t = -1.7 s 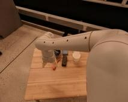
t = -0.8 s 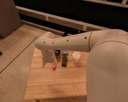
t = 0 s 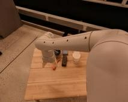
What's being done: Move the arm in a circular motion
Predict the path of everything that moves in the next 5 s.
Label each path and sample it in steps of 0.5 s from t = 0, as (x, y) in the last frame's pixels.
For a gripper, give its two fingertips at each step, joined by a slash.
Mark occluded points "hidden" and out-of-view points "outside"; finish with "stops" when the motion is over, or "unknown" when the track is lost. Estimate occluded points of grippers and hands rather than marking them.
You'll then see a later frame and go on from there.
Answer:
robot's right gripper: (45, 68)/(57, 66) (45, 67)/(58, 66) (55, 59)/(66, 58) (57, 52)/(68, 50) (57, 47)/(68, 44) (50, 46)/(60, 42) (42, 49)/(51, 45) (40, 55)/(50, 50) (47, 58)/(58, 54) (58, 56)/(69, 54) (62, 50)/(73, 48)

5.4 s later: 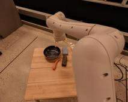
robot's right gripper: (57, 47)/(68, 45) (47, 48)/(57, 45) (40, 53)/(50, 48) (38, 58)/(50, 53) (46, 60)/(58, 56) (59, 57)/(71, 56) (62, 51)/(74, 50) (55, 46)/(66, 44) (47, 47)/(58, 43) (42, 51)/(53, 46) (43, 55)/(54, 51)

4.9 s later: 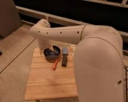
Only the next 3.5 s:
robot's right gripper: (42, 55)/(53, 50) (48, 57)/(60, 54) (61, 54)/(73, 53) (63, 48)/(75, 46) (54, 45)/(66, 42) (45, 49)/(56, 44) (41, 56)/(52, 51) (45, 58)/(56, 54)

